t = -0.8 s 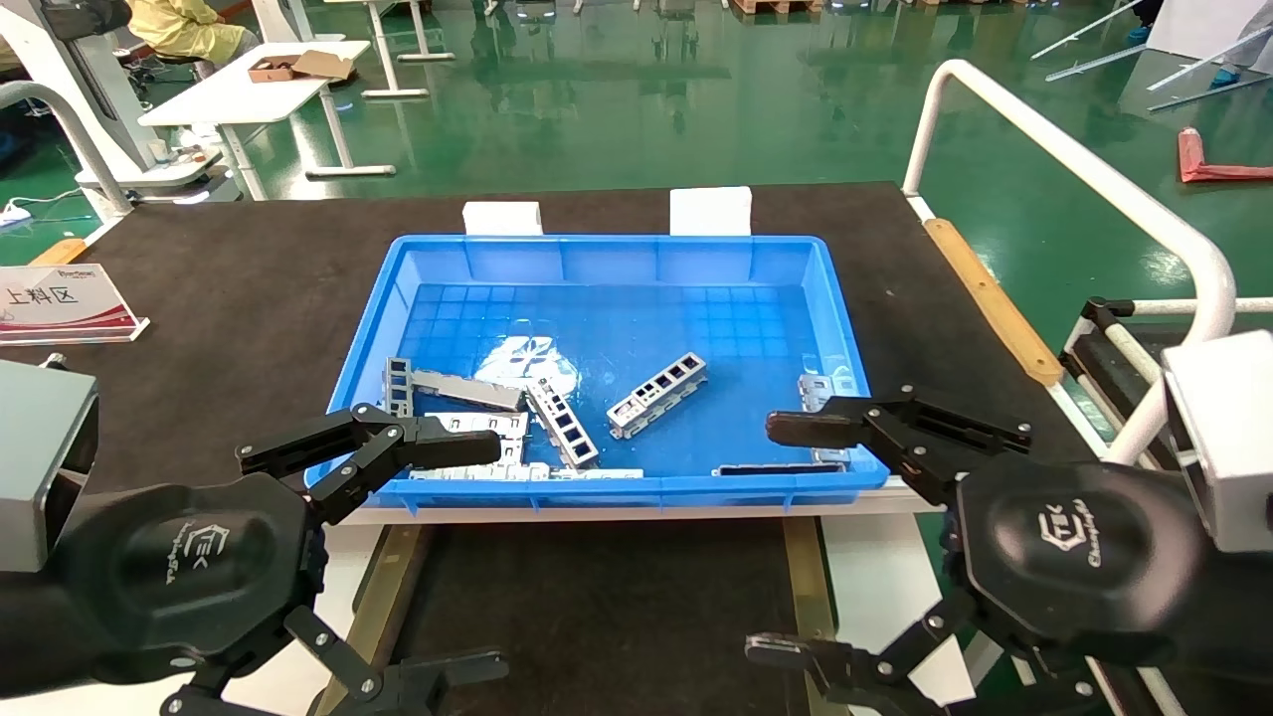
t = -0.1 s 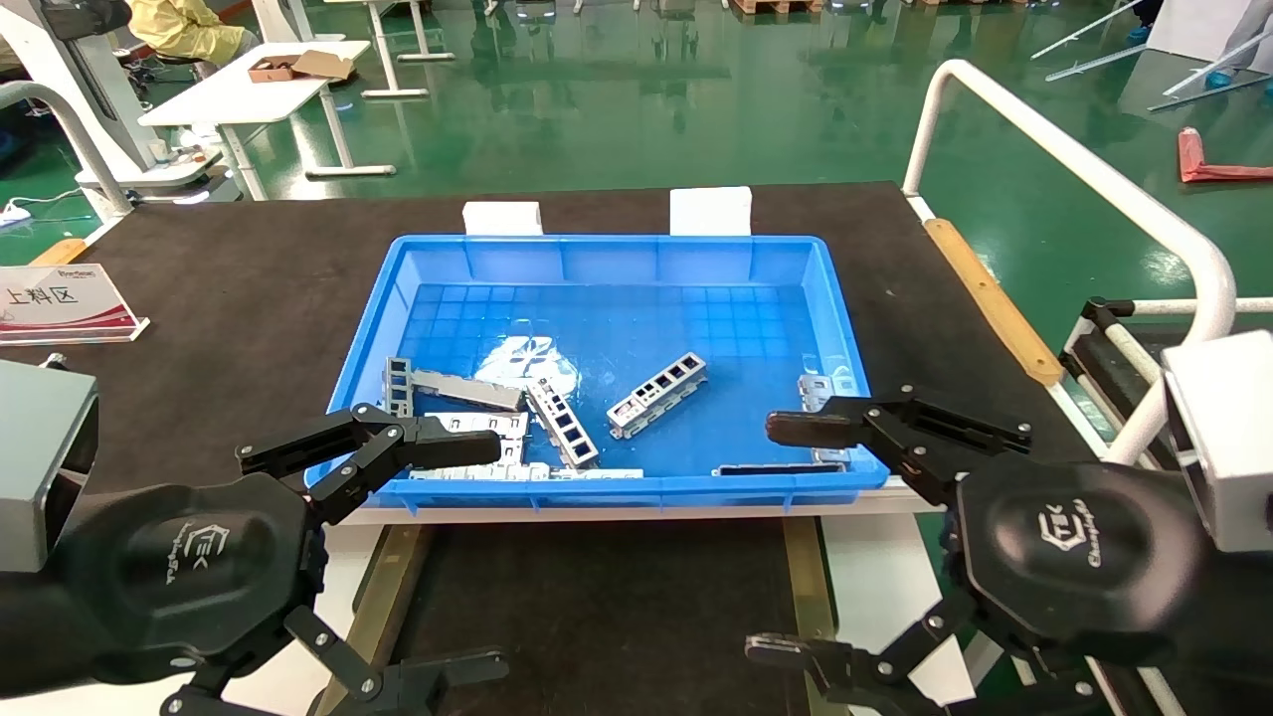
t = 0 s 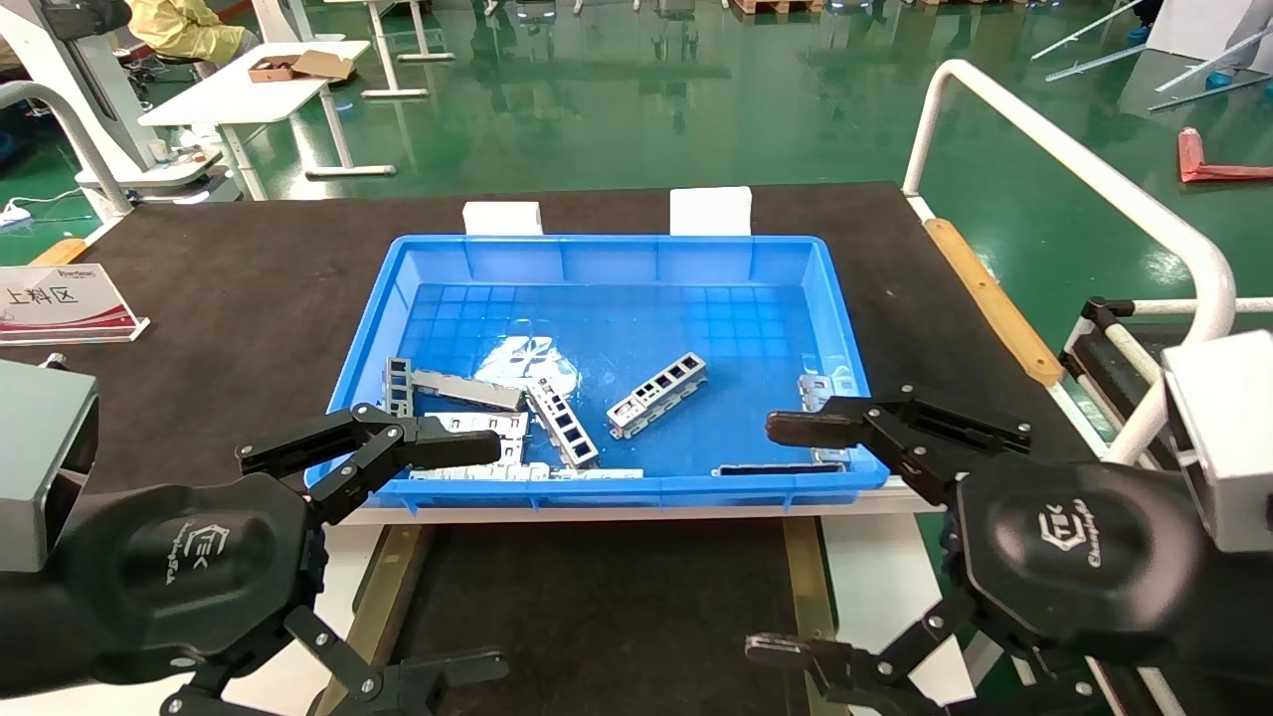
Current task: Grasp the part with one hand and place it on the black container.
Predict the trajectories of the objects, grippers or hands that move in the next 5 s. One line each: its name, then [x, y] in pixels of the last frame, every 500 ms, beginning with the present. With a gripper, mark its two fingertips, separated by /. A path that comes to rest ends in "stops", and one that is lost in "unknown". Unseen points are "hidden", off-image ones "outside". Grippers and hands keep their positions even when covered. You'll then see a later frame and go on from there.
grey slotted metal part: [656, 396] [656, 396] [656, 396] [656, 396] [656, 396] [656, 396] [657, 396] [658, 396] [652, 390] [662, 354] [688, 290]
robot's left gripper: [485, 634]/[483, 463] [492, 629]/[488, 461] [566, 573]/[546, 439] [650, 444]/[614, 357] [699, 387]/[656, 323] [678, 397]/[635, 342] [664, 410]/[619, 359] [659, 420]/[620, 378] [650, 408]/[627, 385] [662, 356]/[651, 346] [674, 324]/[663, 313]
robot's right gripper: [831, 628]/[833, 456] [831, 628]/[833, 456] [831, 628]/[833, 456] [831, 628]/[833, 456] [831, 628]/[833, 456] [831, 628]/[833, 456] [830, 626]/[832, 457] [818, 608]/[822, 468] [801, 568]/[804, 495] [797, 540]/[798, 519] [797, 534]/[797, 525]

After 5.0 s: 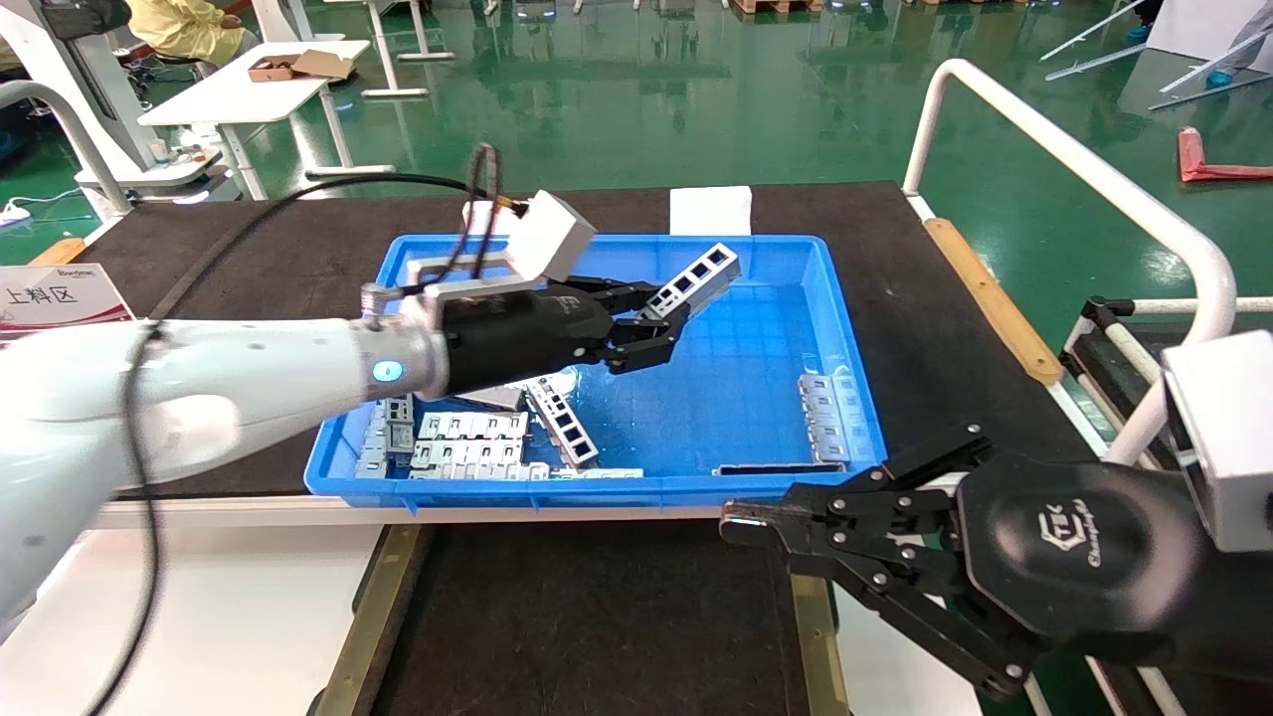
grey slotted metal part: [688, 290] [676, 404] [649, 531] [629, 624] [636, 589] [626, 578] [626, 584] stops
robot's left gripper: [674, 324]/[663, 313] [654, 447]/[645, 431] [630, 610]/[621, 595] [625, 630]/[613, 622] [631, 593]/[619, 591] [622, 578]/[610, 580] [621, 582]/[608, 584] [630, 577]/[605, 580] [634, 596]/[585, 589] [624, 624]/[566, 596] [570, 650]/[519, 601]
robot's right gripper: [797, 534]/[797, 525] [797, 534]/[797, 525] [797, 534]/[797, 525] [797, 534]/[797, 525] [797, 534]/[797, 525] [797, 534]/[797, 525] [797, 536]/[797, 524] [799, 557]/[801, 504] [812, 596]/[816, 475] [827, 623]/[830, 459] [831, 628]/[833, 456]

